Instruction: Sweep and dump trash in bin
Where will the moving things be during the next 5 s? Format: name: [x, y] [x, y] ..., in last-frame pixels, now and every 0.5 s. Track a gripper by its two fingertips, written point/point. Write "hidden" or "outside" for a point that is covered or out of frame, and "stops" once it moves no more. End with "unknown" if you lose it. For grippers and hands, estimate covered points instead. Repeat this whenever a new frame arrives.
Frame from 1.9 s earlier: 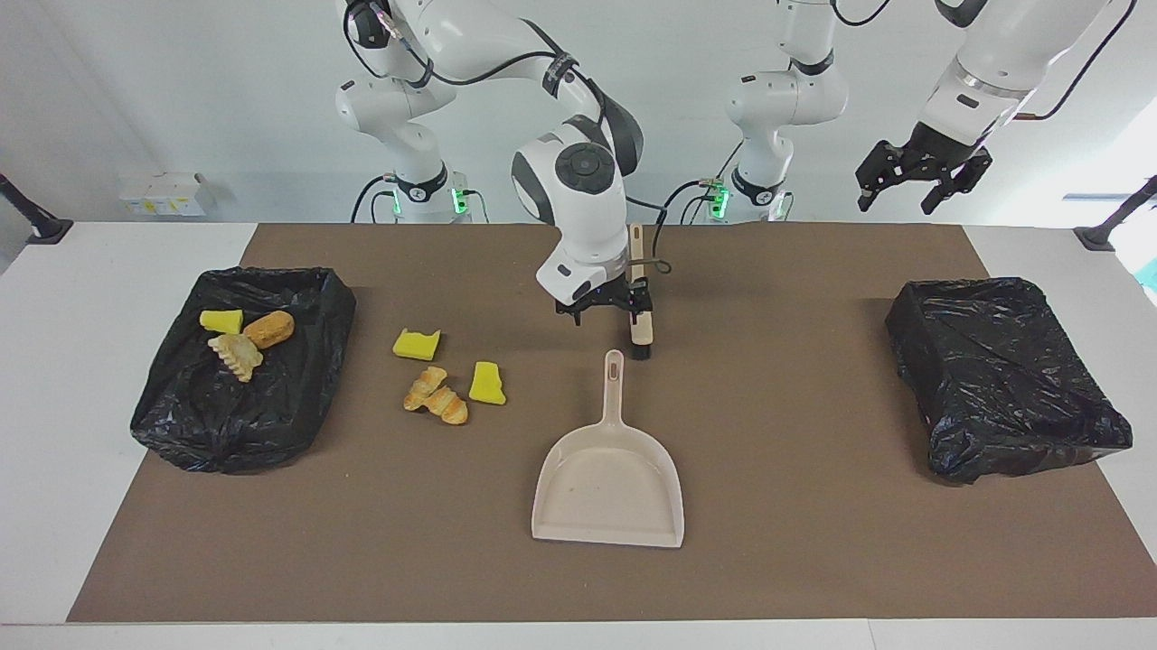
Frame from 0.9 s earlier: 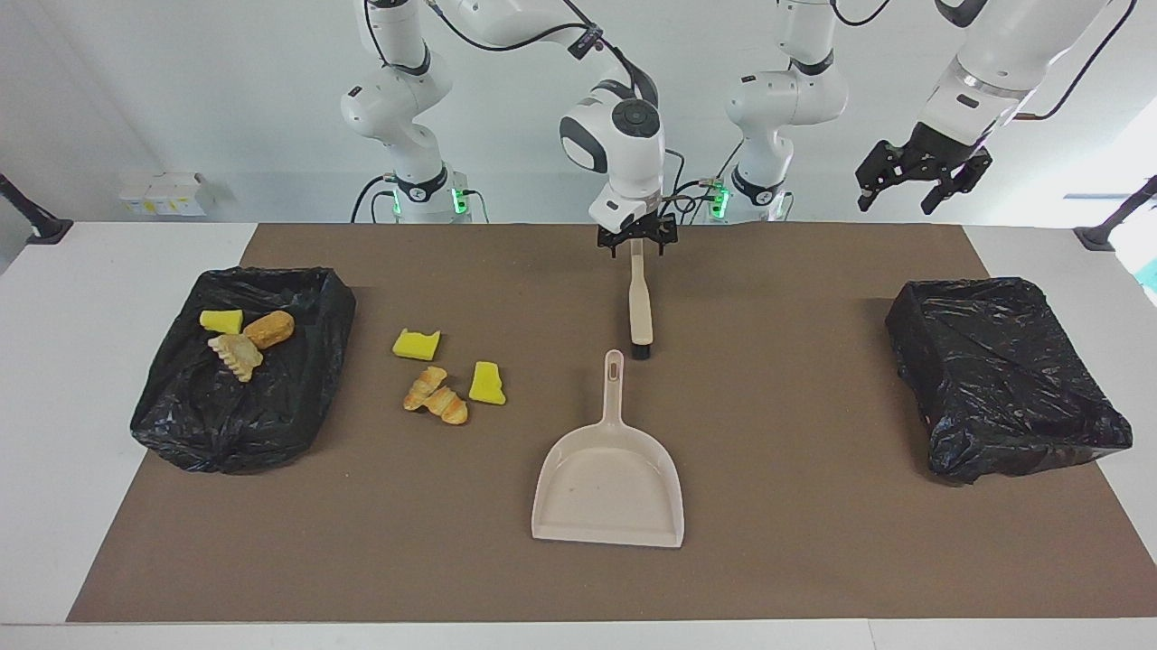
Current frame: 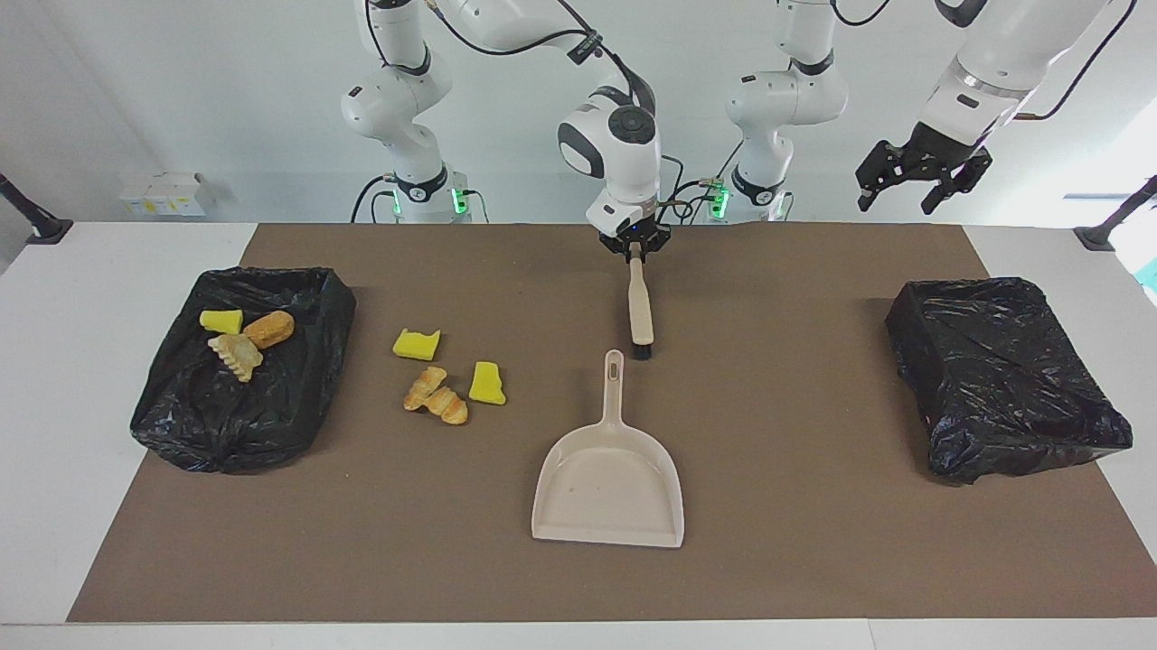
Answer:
beige hand brush: [640, 300] [599, 282] [529, 269] [462, 290] [412, 314] [390, 326] [398, 338] [408, 367] [441, 379] [409, 377] [412, 374]
yellow sponge piece: [416, 343] [416, 343] [416, 343] [416, 343] [410, 337] [407, 334] [417, 344] [428, 362] [470, 383] stops
small croissant: [425, 386] [425, 386] [425, 386] [425, 386] [425, 386] [425, 386] [425, 386] [433, 400] [466, 420] stops
small croissant: [446, 406] [446, 406] [446, 406] [446, 406] [446, 406] [446, 406] [446, 406] [458, 416] [493, 434] stops
robot's left gripper: [867, 207]/[926, 209] [867, 207]/[926, 209] [867, 207]/[926, 209] [867, 207]/[926, 209] [867, 207]/[926, 209] [867, 207]/[926, 209] [866, 207]/[925, 209] [836, 212]/[897, 217] [723, 283]/[781, 289] [633, 347]/[685, 351] [611, 356]/[662, 361]
robot's right gripper: [628, 261]/[645, 261] [598, 238]/[609, 238] [533, 218]/[545, 221] [476, 240]/[488, 245] [415, 268]/[427, 274] [402, 275]/[414, 279] [414, 288]/[426, 292] [421, 315]/[433, 317] [451, 324]/[464, 325] [410, 321]/[423, 321] [412, 318]/[425, 318]

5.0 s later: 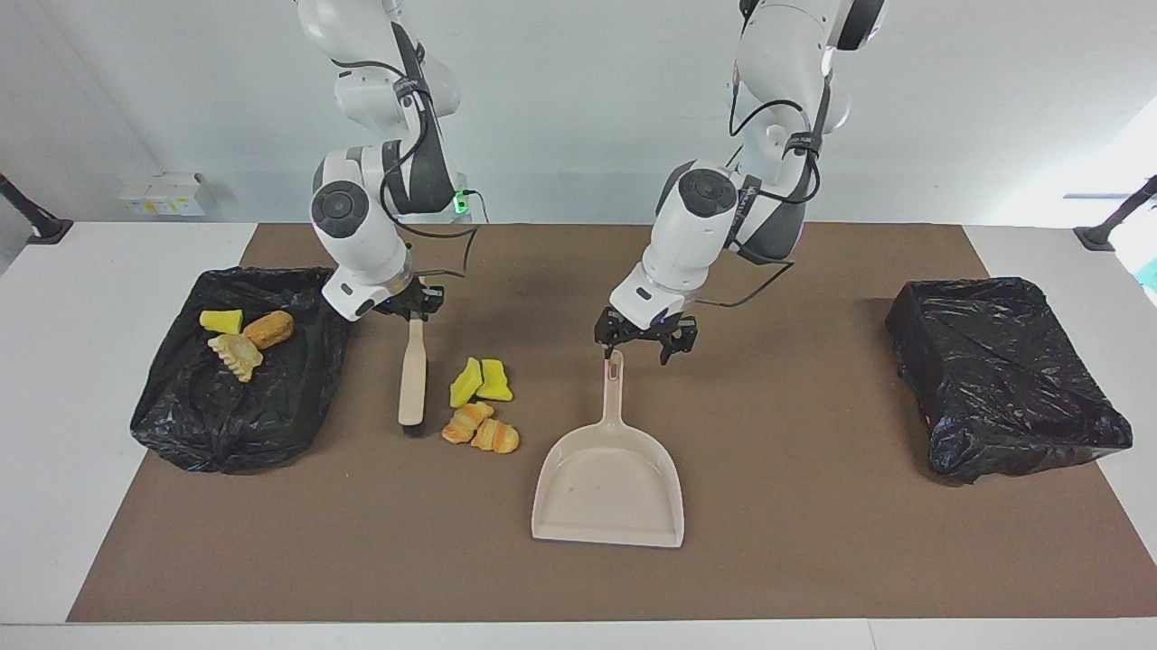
beige hand brush: [412, 374] [414, 374] [416, 374] [418, 374] [444, 372] [445, 373] [430, 379] [453, 385] [507, 385] [561, 371] [611, 345]
beige dustpan: [609, 473] [609, 473] [609, 473] [597, 455] [669, 393] [689, 375] [677, 374] [662, 371] [651, 370] stops
yellow sponge piece: [465, 383] [465, 383] [465, 383] [465, 383] [468, 381] [472, 381] [472, 381] [480, 380] [522, 376] [572, 356] [624, 335]
yellow sponge piece: [494, 381] [494, 381] [494, 381] [494, 381] [494, 381] [499, 379] [499, 379] [506, 377] [541, 370] [587, 348] [640, 337]
small croissant: [466, 421] [466, 421] [466, 421] [466, 421] [470, 421] [475, 421] [475, 421] [490, 419] [539, 415] [592, 394] [647, 368]
small croissant: [495, 435] [495, 435] [495, 435] [495, 435] [497, 435] [503, 437] [503, 437] [516, 436] [566, 432] [612, 420] [642, 410]
robot's left gripper: [611, 357]/[661, 362] [593, 375]/[643, 381] [599, 379]/[624, 384] [644, 363]/[661, 373] [757, 335]/[768, 351] [783, 336]/[789, 352] [769, 338]/[775, 354] [748, 329]/[754, 344] [735, 326]/[742, 340] stops
robot's right gripper: [412, 318]/[425, 318] [411, 319]/[424, 318] [413, 319]/[426, 318] [414, 319]/[427, 318] [441, 320]/[454, 320] [446, 321]/[459, 321] [423, 326]/[436, 327] [442, 332]/[455, 332] [490, 337]/[504, 336] [536, 326]/[548, 323] [584, 301]/[596, 297]

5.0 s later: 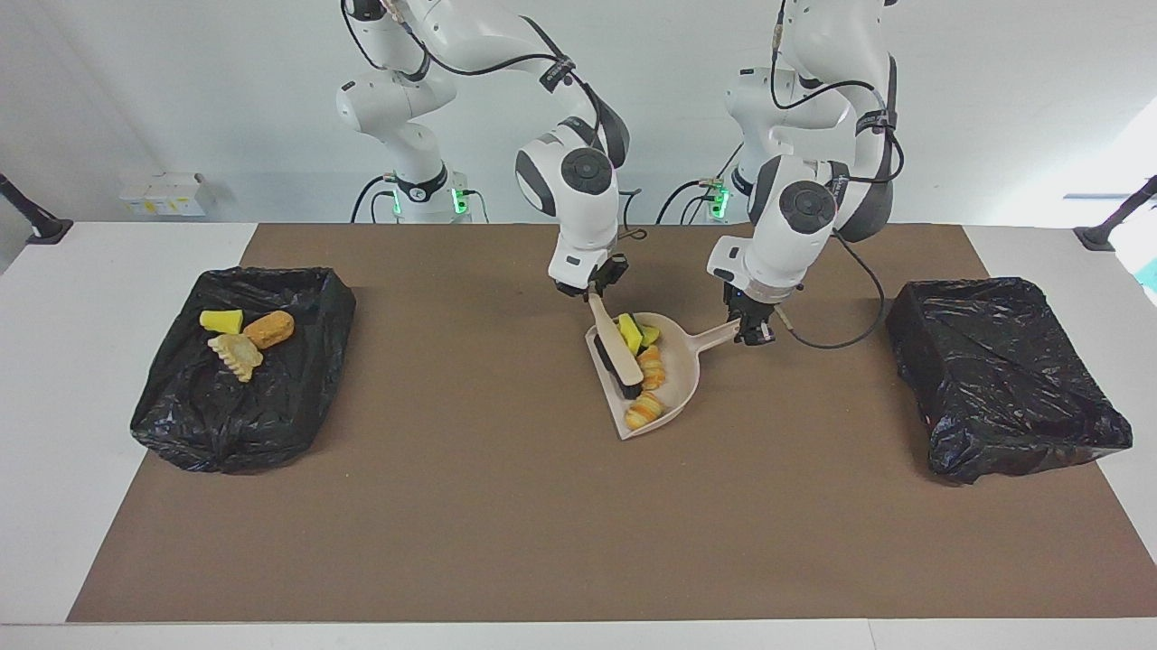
beige hand brush: [615, 343] [586, 329] [556, 309] [565, 290] [589, 277] [605, 272] stops
beige dustpan: [649, 370] [651, 372] [658, 377] [702, 377] [785, 358] [876, 340] [975, 338] [1044, 344] [1090, 340] [1112, 334] [1077, 328]
yellow sponge piece: [627, 334] [619, 340] [629, 356] [669, 359] [751, 339] [841, 320] [935, 323] [997, 331] [991, 338] [964, 332] [958, 330]
yellow sponge piece: [644, 336] [644, 339] [644, 342] [680, 342] [757, 322] [844, 304] [938, 306] [1000, 314] [1014, 316] [1011, 330] [1011, 334]
small croissant: [651, 367] [652, 365] [662, 369] [703, 370] [783, 351] [872, 333] [971, 333] [1041, 338] [1041, 345] [994, 354] [983, 356]
small croissant: [644, 410] [645, 411] [661, 419] [709, 422] [793, 404] [885, 384] [990, 383] [1064, 389] [1050, 393] [1003, 392] [992, 392]
robot's left gripper: [732, 327]/[740, 341] [732, 327]/[740, 341] [735, 325]/[744, 339] [773, 318]/[784, 332] [863, 300]/[875, 314] [955, 277]/[968, 292] [1066, 267]/[1083, 281] [1136, 266]/[1155, 279] outside outside outside
robot's right gripper: [586, 300]/[598, 296] [565, 281]/[577, 278] [537, 256]/[550, 254] [555, 241]/[568, 241] [582, 234]/[594, 234] [598, 232]/[609, 231] [584, 227]/[615, 226] [558, 229]/[605, 227] [496, 242]/[549, 233] [377, 255]/[436, 243] [276, 256]/[341, 247]

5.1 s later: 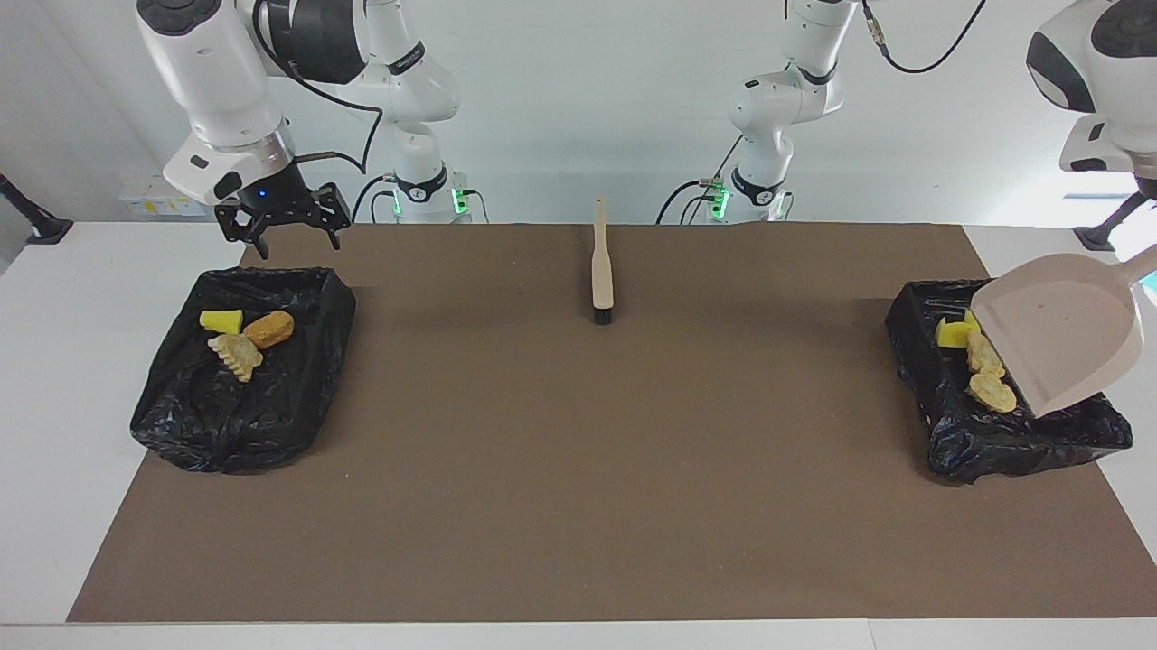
beige dustpan: [1067, 327] [895, 344] [734, 379] [665, 427] [643, 440] stops
robot's left gripper: outside [985, 243]/[1007, 255] [767, 276]/[786, 284] [665, 333]/[683, 336] [639, 350]/[657, 353] [632, 348]/[668, 352] [718, 327]/[772, 332] [799, 287]/[856, 299] [845, 228]/[908, 238] [855, 195]/[919, 203] [867, 201]/[931, 206]
robot's right gripper: [268, 253]/[333, 245] [269, 224]/[335, 224] stops

